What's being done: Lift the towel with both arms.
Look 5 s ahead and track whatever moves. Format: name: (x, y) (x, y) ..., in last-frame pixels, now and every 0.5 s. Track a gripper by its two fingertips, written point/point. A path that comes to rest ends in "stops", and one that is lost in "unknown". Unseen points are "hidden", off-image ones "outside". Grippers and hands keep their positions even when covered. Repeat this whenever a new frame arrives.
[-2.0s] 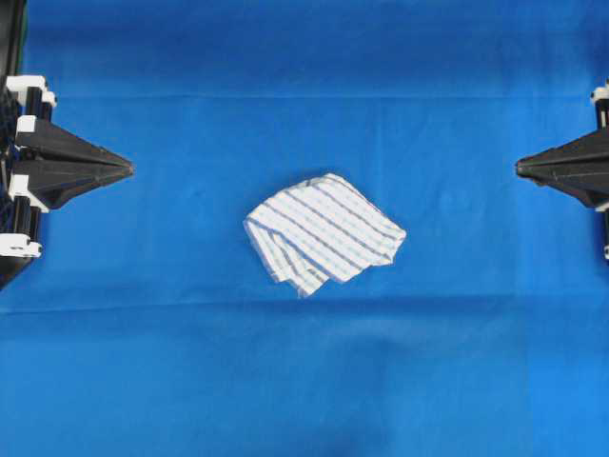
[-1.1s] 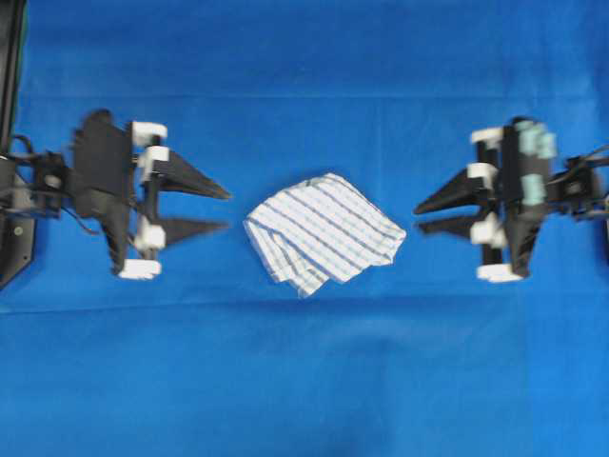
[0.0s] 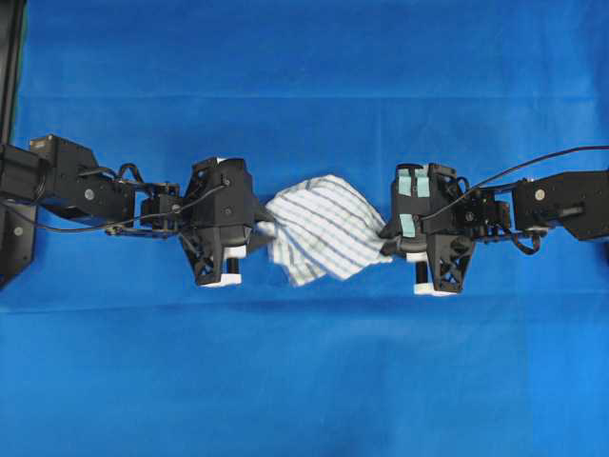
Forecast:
white towel with blue stripes: (324, 229) (317, 195) (310, 161) (304, 120) (308, 95) (299, 154) (296, 166) (292, 177) (290, 184) stops
robot's left gripper: (275, 226)/(275, 247) (270, 226)/(270, 235) (254, 195)/(254, 204) (218, 122)/(218, 134) (213, 93)/(213, 106) (211, 50)/(214, 146) (224, 114)/(223, 198) (232, 167)/(232, 233) (241, 187)/(241, 246) (243, 193)/(243, 245) (236, 214)/(236, 220)
robot's right gripper: (382, 259)/(381, 227) (378, 245)/(378, 225) (371, 195)/(372, 171) (397, 128)/(399, 99) (408, 101)/(411, 71) (405, 123)/(416, 29) (396, 164)/(403, 85) (376, 214)/(381, 150) (366, 244)/(369, 188) (358, 246)/(361, 194) (362, 223)/(363, 205)

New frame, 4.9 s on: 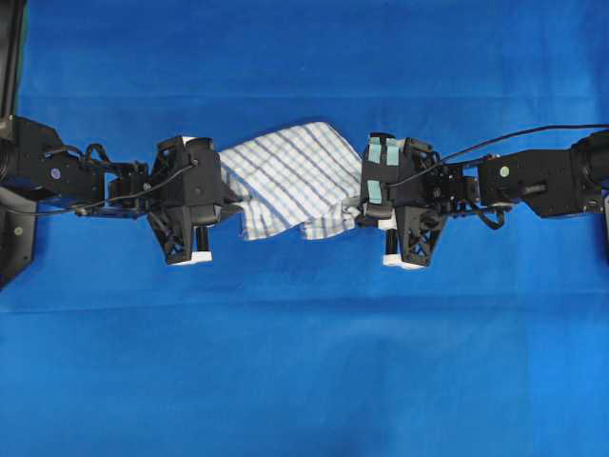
white towel with blue stripes: (290, 182) (307, 197) (302, 154) (296, 94) (289, 121) (283, 165) (283, 173) stops
robot's left gripper: (236, 215)/(236, 221) (238, 194)/(238, 200) (204, 142)/(204, 150) (157, 76)/(158, 85) (159, 66)/(160, 75) (159, 34)/(165, 132) (184, 94)/(187, 180) (220, 174)/(219, 243) (232, 208)/(231, 267) (228, 228)/(229, 247) (225, 231)/(225, 237)
robot's right gripper: (361, 224)/(362, 206) (364, 192)/(366, 171) (391, 115)/(395, 89) (434, 47)/(441, 16) (439, 39)/(447, 7) (431, 69)/outside (419, 106)/(438, 19) (365, 205)/(372, 137) (329, 249)/(332, 190) (317, 241)/(319, 210) (318, 232)/(319, 213)

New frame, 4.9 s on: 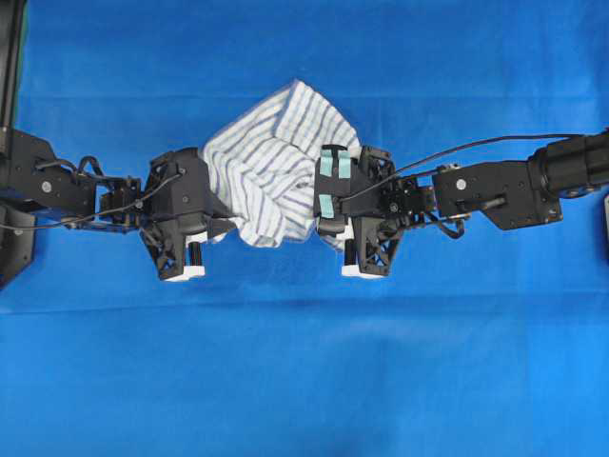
white towel with blue stripes: (283, 174) (280, 171) (295, 125) (310, 103) (324, 118) (337, 158) (343, 179) (343, 179) (344, 179) (346, 178) (340, 177)
robot's left gripper: (226, 231)/(226, 238) (234, 207)/(234, 214) (227, 133)/(227, 143) (211, 49)/(211, 61) (206, 19)/(209, 87) (208, 15)/(213, 119) (268, 124)/(271, 202) (291, 167)/(295, 230) (286, 175)/(290, 231) (279, 164)/(284, 192) (273, 166)/(274, 170)
robot's right gripper: (318, 233)/(319, 214) (332, 198)/(334, 176) (373, 122)/(378, 93) (403, 58)/(409, 21) (418, 48)/(424, 9) (406, 98)/outside (407, 178)/(419, 102) (391, 231)/(399, 171) (378, 251)/(384, 196) (371, 233)/(373, 216) (369, 234)/(371, 217)

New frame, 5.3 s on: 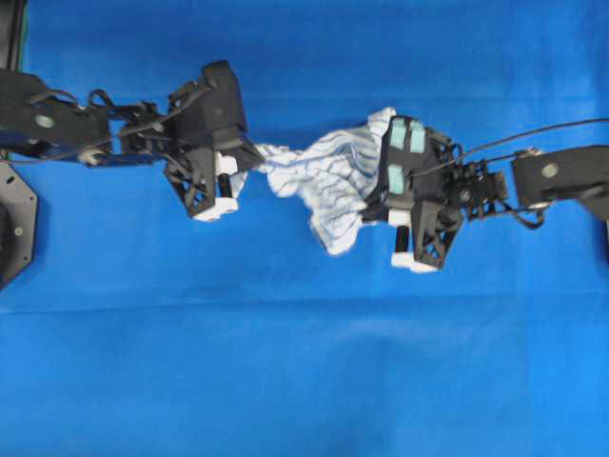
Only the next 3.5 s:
white towel with blue stripes: (333, 176) (309, 163) (306, 121) (300, 95) (290, 146) (285, 181) stops
robot's left gripper: (267, 153)/(267, 157) (220, 103)/(221, 108) (159, 44)/(160, 51) (145, 22)/(146, 30) (147, 11)/(152, 86) (160, 28)/(167, 123) (179, 73)/(186, 155) (166, 97)/(175, 171)
robot's right gripper: (361, 217)/(364, 199) (384, 146)/(388, 123) (419, 70)/(425, 39) (417, 59)/(422, 27) (408, 95)/outside (401, 111)/(419, 12) (386, 155)/(398, 75) (368, 194)/(375, 126)

